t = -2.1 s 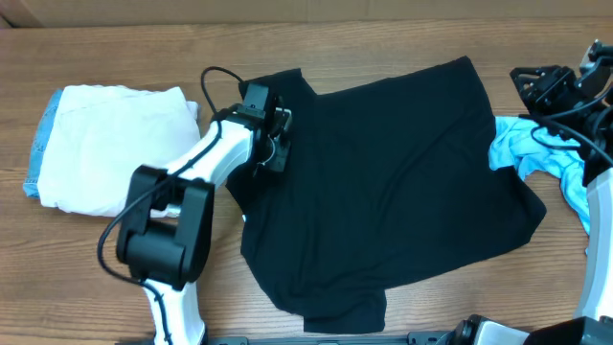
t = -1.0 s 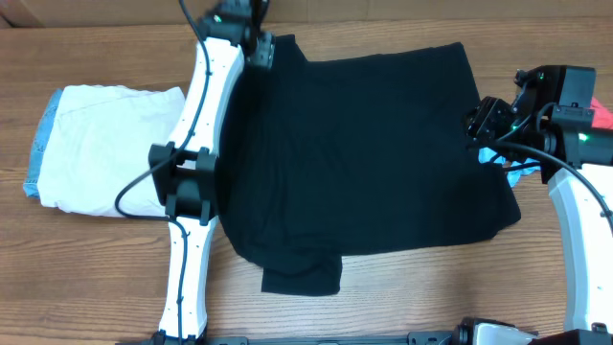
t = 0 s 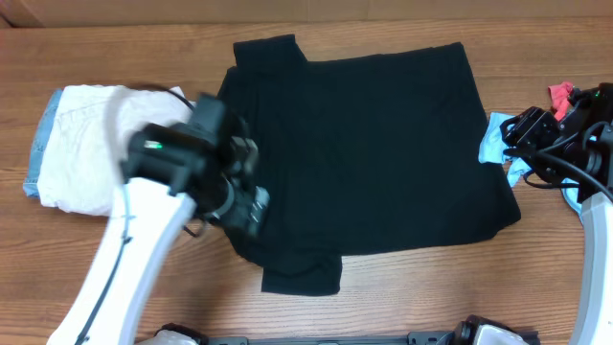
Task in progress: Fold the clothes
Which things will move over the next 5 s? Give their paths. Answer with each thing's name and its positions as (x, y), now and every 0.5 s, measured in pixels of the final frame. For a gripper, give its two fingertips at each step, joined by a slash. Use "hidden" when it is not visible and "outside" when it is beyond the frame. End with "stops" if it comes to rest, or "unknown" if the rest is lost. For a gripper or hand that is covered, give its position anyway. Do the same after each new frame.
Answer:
black t-shirt: (353, 157) (353, 157) (353, 158) (353, 157) (353, 156) (353, 157) (353, 150) (352, 140) (351, 133) stops
robot's left gripper: (216, 214)/(259, 222) (252, 290)/(288, 294) (283, 287)/(284, 287) (262, 270)/(262, 270) (263, 262)/(263, 262) (263, 261)/(264, 261) (261, 267)/(262, 267) (272, 194)/(272, 194) (259, 155)/(260, 155) (227, 156)/(272, 155) (244, 229)/(281, 221)
robot's right gripper: (502, 126)/(523, 146) (502, 126)/(524, 147) (504, 127)/(528, 149) (510, 146)/(539, 176) (504, 213)/(526, 244) (500, 220)/(502, 223) (536, 201)/(536, 201) (504, 142)/(504, 142) (514, 122)/(514, 122) (507, 116)/(529, 146) (493, 143)/(511, 165)

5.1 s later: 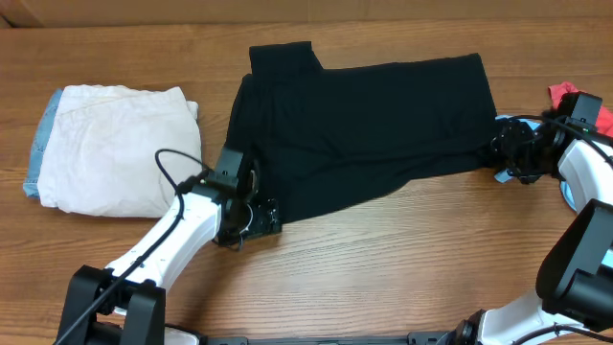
black t-shirt: (351, 132) (351, 132) (351, 132) (351, 132) (351, 132) (349, 133) (342, 139) (353, 148) (345, 158) (336, 165) (336, 165)
robot's left gripper: (245, 235)/(279, 225) (225, 257)/(225, 257) (211, 242)/(211, 241) (213, 241)/(213, 240) (226, 229)/(249, 216) (251, 209)/(255, 206) (241, 215)/(241, 215) (233, 220)/(233, 220) (214, 235)/(215, 235) (186, 193)/(215, 179) (221, 85)/(257, 80)
robot's right gripper: (489, 141)/(507, 162) (484, 139)/(502, 159) (485, 132)/(497, 146) (482, 106)/(487, 113) (504, 148)/(514, 168) (487, 154)/(499, 173) (481, 157)/(485, 163) (518, 179)/(518, 179) (519, 207)/(525, 214) (552, 153)/(563, 170) (495, 98)/(510, 112)

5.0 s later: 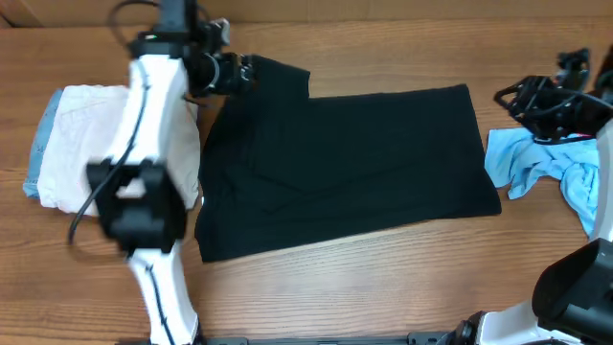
black t-shirt: (336, 165) (336, 165) (337, 166) (339, 168) (342, 172) (348, 178) (342, 195) (341, 200) stops
robot's left gripper: (221, 85)/(257, 80) (254, 76)/(271, 77) (263, 88)/(263, 88) (277, 100)/(277, 100) (258, 111)/(258, 111) (243, 130)/(243, 130) (241, 169)/(241, 169) (239, 204)/(257, 208) (218, 153)/(249, 153) (223, 94)/(257, 94) (224, 94)/(257, 94)
robot's right gripper: (495, 98)/(510, 112) (495, 104)/(511, 117) (513, 66)/(522, 72) (452, 89)/(474, 100) (460, 101)/(461, 101) (489, 106)/(489, 106) (494, 139)/(495, 139) (501, 164)/(512, 170) (506, 161)/(532, 182) (482, 186)/(500, 202) (482, 188)/(484, 189)

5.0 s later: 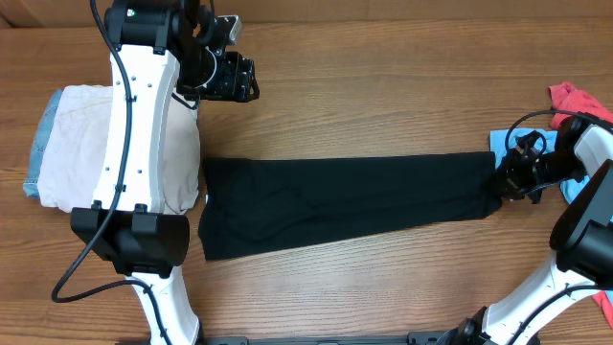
black t-shirt: (340, 200) (355, 198) (337, 200) (322, 203) (319, 203) (319, 203) (319, 203) (319, 203) (319, 203) (319, 203) (305, 202)
robot's left gripper: (224, 94)/(257, 94) (224, 96)/(257, 96) (225, 90)/(259, 90) (219, 87)/(253, 86) (217, 89)/(254, 88) (214, 89)/(252, 88) (211, 100)/(250, 99) (191, 205)/(238, 197) (211, 223)/(249, 206) (233, 212)/(257, 198) (236, 221)/(237, 220)
robot's right gripper: (482, 188)/(484, 189) (511, 176)/(511, 177) (429, 174)/(429, 174) (345, 202)/(348, 202) (348, 200)/(370, 198) (356, 182)/(364, 182) (325, 188)/(335, 187) (378, 142)/(413, 145) (384, 146)/(417, 150) (384, 148)/(417, 151) (387, 151)/(418, 153)

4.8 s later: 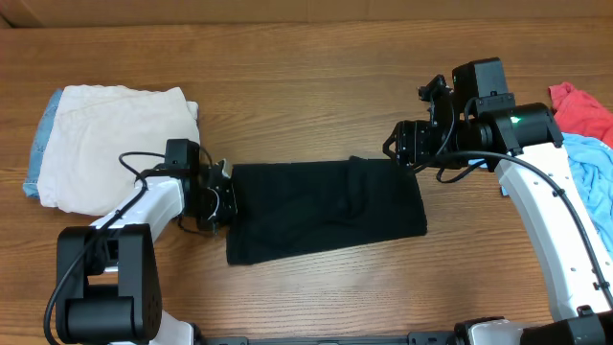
black t-shirt: (322, 207) (279, 193) (273, 196) (276, 197) (276, 196) (276, 196) (278, 197) (278, 202) (278, 202) (280, 203) (284, 205)
robot's left gripper: (248, 215)/(249, 215) (210, 154)/(210, 154) (280, 182)/(288, 184) (267, 153)/(303, 161) (232, 166)/(232, 166) (238, 164)/(245, 162) (273, 218)/(273, 218) (280, 229)/(280, 229) (241, 167)/(272, 157) (218, 187)/(254, 176) (248, 190)/(276, 187)
robot's right gripper: (385, 150)/(416, 152) (387, 150)/(418, 153) (388, 154)/(419, 157) (386, 151)/(409, 154) (288, 200)/(296, 198) (307, 239)/(312, 239) (305, 170)/(306, 169) (321, 192)/(321, 192) (349, 188)/(359, 191) (334, 186)/(348, 188) (335, 188)/(347, 190)

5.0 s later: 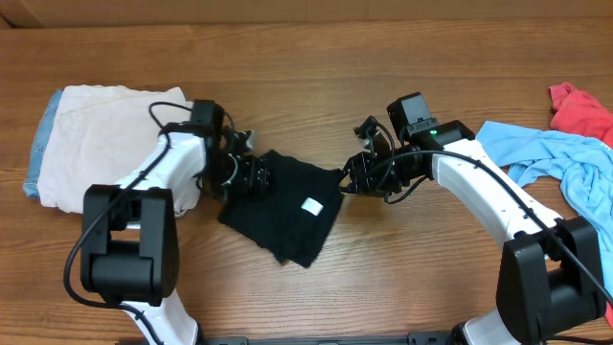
black t-shirt: (284, 205) (274, 192) (146, 131) (102, 152) stops
robot's left gripper: (248, 190)/(276, 187) (259, 164)/(261, 164) (116, 117)/(117, 116) (37, 162)/(81, 136) (59, 110)/(129, 99) (73, 143)/(148, 133) stops
robot's right gripper: (335, 188)/(347, 190) (336, 189)/(348, 191) (337, 192)/(350, 194) (336, 193)/(349, 195) (367, 108)/(405, 94) (383, 114)/(428, 94) (416, 108)/(474, 87) (437, 193)/(496, 173) (412, 217)/(460, 197) stops

